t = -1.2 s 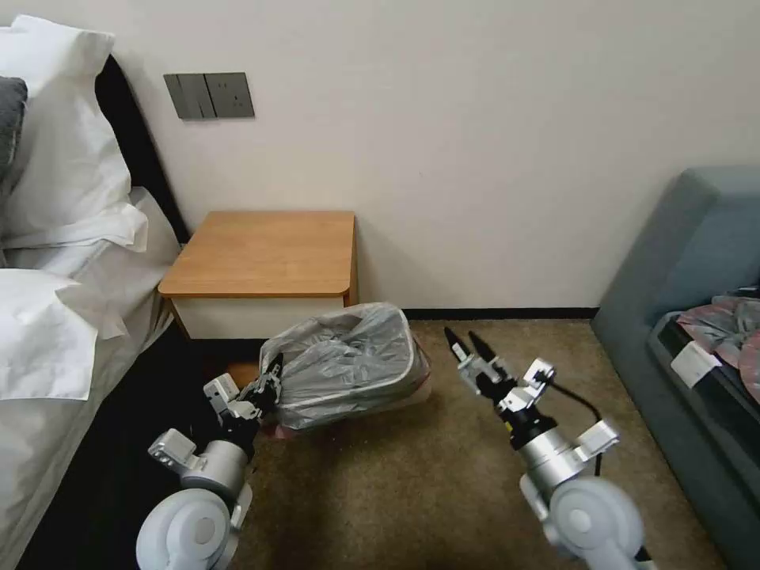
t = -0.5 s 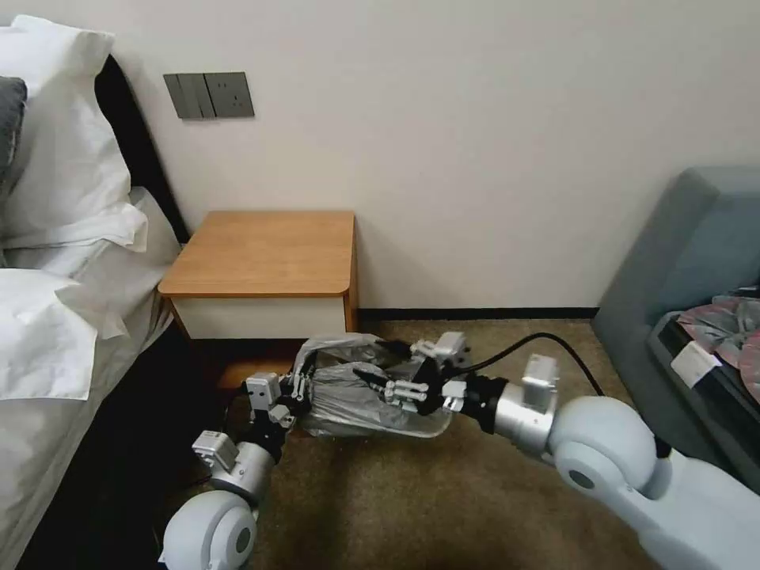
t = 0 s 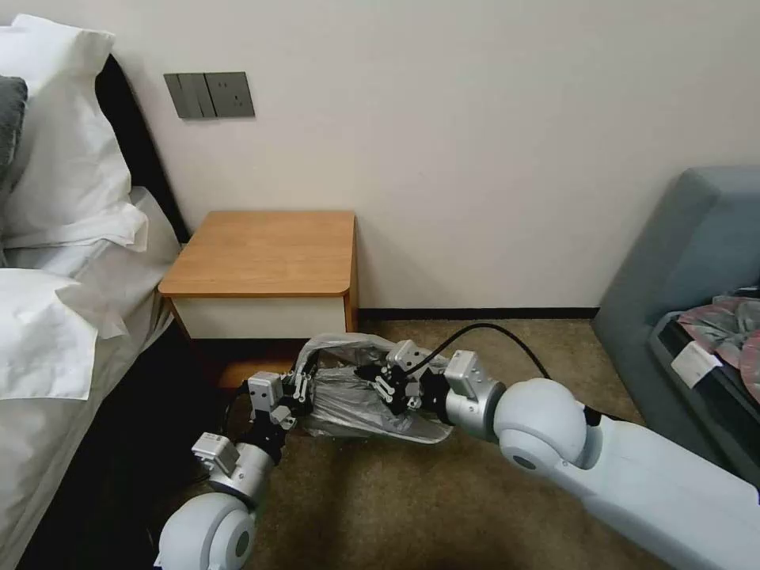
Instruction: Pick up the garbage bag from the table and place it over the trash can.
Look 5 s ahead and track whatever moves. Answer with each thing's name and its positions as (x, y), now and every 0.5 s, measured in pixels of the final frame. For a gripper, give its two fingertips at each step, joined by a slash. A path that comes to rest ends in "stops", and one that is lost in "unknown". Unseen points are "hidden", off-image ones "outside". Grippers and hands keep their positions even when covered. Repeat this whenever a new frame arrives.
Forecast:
gray plastic garbage bag: (376, 388) (385, 392) (392, 397) (393, 401) (393, 400) (391, 397) (380, 392) (367, 393) (354, 411) (359, 444) (384, 457)
rectangular trash can: (378, 389) (386, 393) (393, 398) (394, 403) (394, 401) (392, 398) (381, 393) (368, 394) (355, 412) (360, 446) (385, 461)
robot's left gripper: (313, 346)/(317, 347) (323, 344)/(326, 345) (330, 343)/(333, 343) (336, 344)/(339, 345) (335, 342)/(339, 343) (336, 341)/(339, 342) (320, 348)/(322, 348) (310, 363)/(312, 363) (294, 388)/(297, 387) (298, 418)/(300, 418) (323, 430)/(326, 429)
robot's right gripper: (358, 373)/(357, 374) (362, 384)/(362, 384) (361, 385)/(360, 385) (382, 378)/(382, 379) (377, 381)/(377, 382) (376, 384)/(376, 384) (367, 381)/(366, 381) (358, 367)/(358, 368) (407, 332)/(380, 348) (490, 350)/(433, 367) (512, 355)/(451, 366)

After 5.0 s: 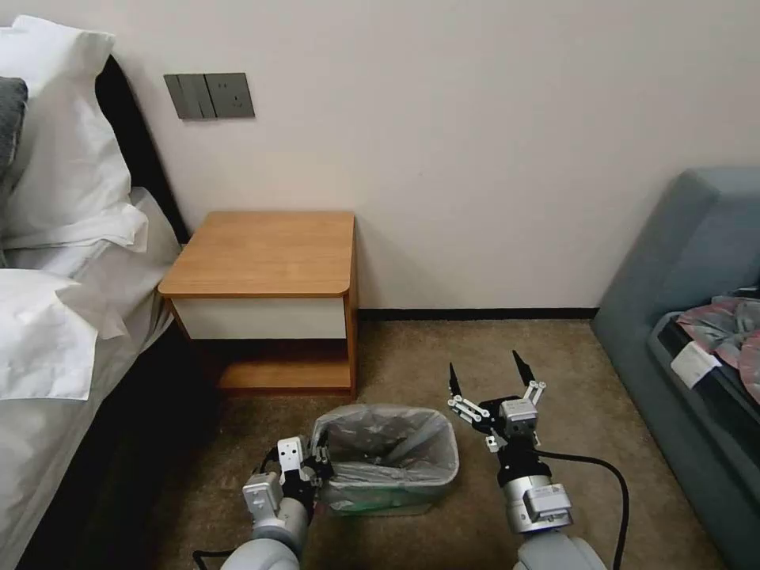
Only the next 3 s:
robot's left gripper: (323, 430)/(326, 429) (323, 438)/(326, 437) (308, 434)/(337, 430) (274, 426)/(324, 419) (242, 386)/(300, 387) (208, 406)/(277, 405) (190, 410)/(262, 407)
robot's right gripper: (512, 355)/(451, 366) (506, 352)/(446, 363) (503, 353)/(443, 364) (505, 359)/(446, 368) (529, 389)/(470, 393) (558, 402)/(494, 401) (570, 405)/(503, 404)

